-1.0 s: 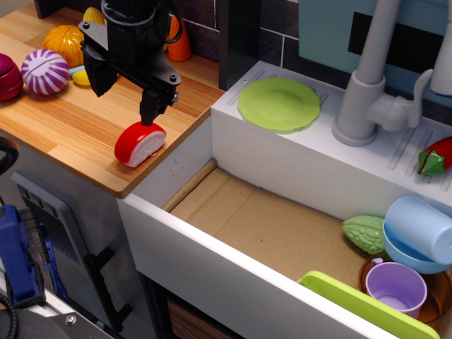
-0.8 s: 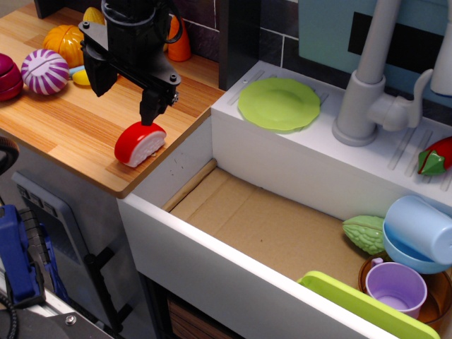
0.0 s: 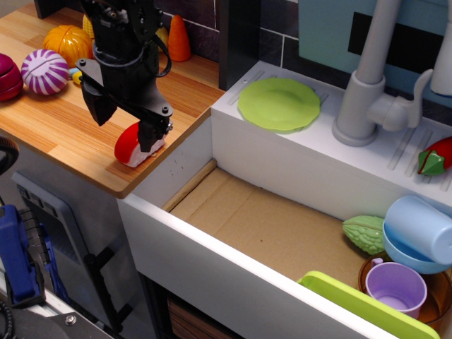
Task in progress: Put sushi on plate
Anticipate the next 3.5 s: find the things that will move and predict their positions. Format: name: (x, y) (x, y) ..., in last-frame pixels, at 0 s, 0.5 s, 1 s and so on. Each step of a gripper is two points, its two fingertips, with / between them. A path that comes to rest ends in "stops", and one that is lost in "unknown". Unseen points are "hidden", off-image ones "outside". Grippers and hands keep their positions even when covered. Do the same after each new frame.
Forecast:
red and white toy sushi: (140, 144) (140, 144) (138, 142) (176, 119) (230, 88) (254, 96) (269, 98) (277, 98)
black robot gripper: (101, 125)/(145, 150) (101, 139)/(143, 163) (116, 145)/(145, 161) (157, 117)/(181, 139) (212, 89)/(232, 112) (235, 98)/(254, 119) (251, 99)/(269, 119) (262, 98)/(280, 117)

